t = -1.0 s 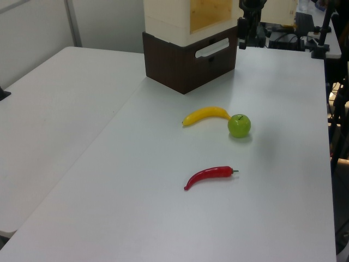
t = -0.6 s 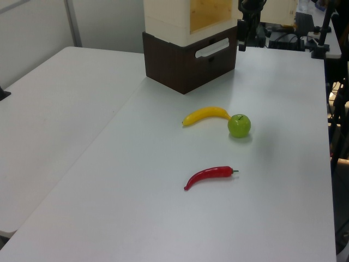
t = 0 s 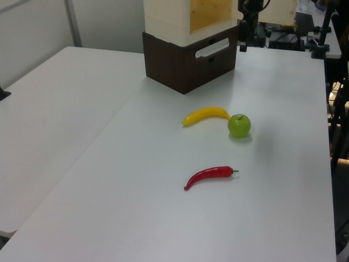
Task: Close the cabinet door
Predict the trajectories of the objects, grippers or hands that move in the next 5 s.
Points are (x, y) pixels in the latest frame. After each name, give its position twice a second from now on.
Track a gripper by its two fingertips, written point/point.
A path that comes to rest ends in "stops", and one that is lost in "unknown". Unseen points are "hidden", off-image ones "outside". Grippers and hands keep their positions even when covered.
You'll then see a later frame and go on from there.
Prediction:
cream cabinet door with orange handle: (265, 10) (265, 10) (265, 10) (265, 10) (265, 10) (265, 10) (265, 11) (263, 12) (243, 16) (216, 14) (214, 14)
gripper: (250, 41)/(244, 53) (248, 49)/(246, 52) (249, 43)/(248, 43) (263, 3)/(263, 3) outside outside outside outside outside outside outside

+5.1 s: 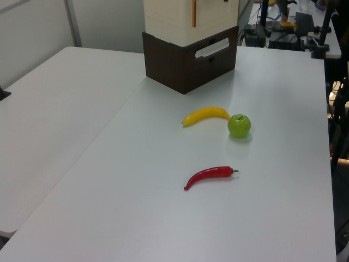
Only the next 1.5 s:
gripper: (225, 3)/(224, 3) (225, 28)/(224, 28) (241, 41)/(241, 41) (248, 48)/(247, 49)

